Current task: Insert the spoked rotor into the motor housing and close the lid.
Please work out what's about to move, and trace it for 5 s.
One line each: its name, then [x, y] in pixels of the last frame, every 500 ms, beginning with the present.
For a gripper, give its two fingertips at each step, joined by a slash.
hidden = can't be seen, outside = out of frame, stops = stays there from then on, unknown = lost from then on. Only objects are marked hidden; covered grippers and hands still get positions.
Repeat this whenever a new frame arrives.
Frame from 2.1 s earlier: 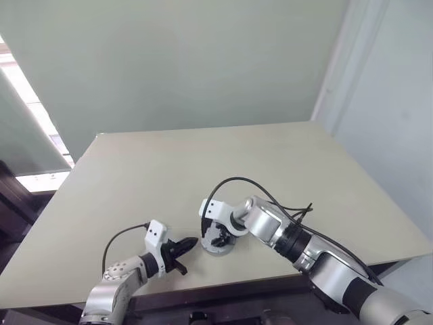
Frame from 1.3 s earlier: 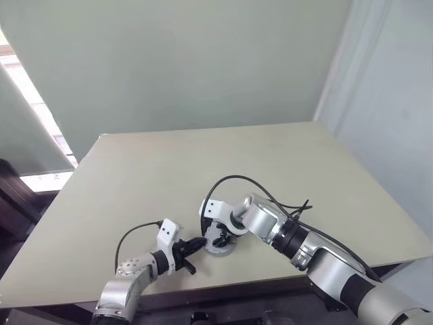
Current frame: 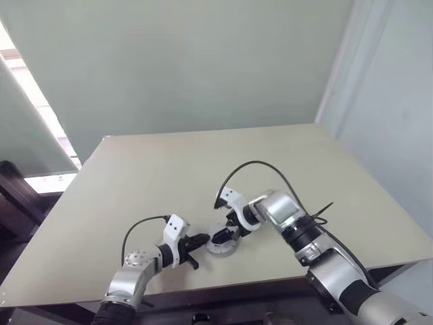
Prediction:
grey round motor housing with lid: [222, 241] [221, 241] [219, 241] [217, 241] [215, 242] [213, 242] [212, 240] [209, 240] [206, 240] [202, 238] [196, 230]
left gripper: [210, 236]/[207, 240] [210, 236]/[207, 240] [208, 237]/[205, 240] [205, 239]/[203, 242] [204, 239]/[201, 242] [202, 239]/[199, 242] [200, 239]/[197, 242] [202, 243]/[192, 241] [194, 238]/[182, 235] [172, 219]/[168, 229] [170, 218]/[167, 234]
right gripper: [212, 241]/[226, 225] [221, 222]/[233, 227] [227, 221]/[239, 233] [220, 227]/[231, 241] [218, 228]/[229, 242] [217, 233]/[226, 244] [220, 235]/[224, 242] [219, 234]/[222, 242] [216, 235]/[220, 243] [212, 234]/[216, 241] [208, 227]/[212, 235]

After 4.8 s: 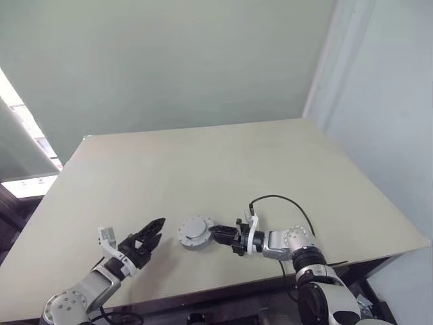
grey round motor housing with lid: [196, 232] [195, 227] [194, 226] [194, 225] [197, 224] [174, 207] [147, 209] [141, 212] [139, 216] [137, 219] [135, 220]
left gripper: [165, 218]/[162, 234] [179, 217]/[179, 234] [194, 216]/[189, 236] [192, 214]/[189, 228] [195, 213]/[192, 227] [170, 196]/[168, 211] [145, 198]/[145, 211] [139, 199]/[139, 213] [137, 200]/[135, 215] [116, 212]/[116, 226] [182, 192]/[159, 189]
right gripper: [208, 229]/[212, 236] [208, 223]/[211, 232] [206, 222]/[210, 231] [206, 221]/[210, 230] [203, 213]/[212, 230] [197, 222]/[204, 225] [199, 228]/[213, 213] [199, 231]/[214, 210] [201, 233]/[216, 210] [201, 232]/[216, 210] [225, 215]/[242, 200]

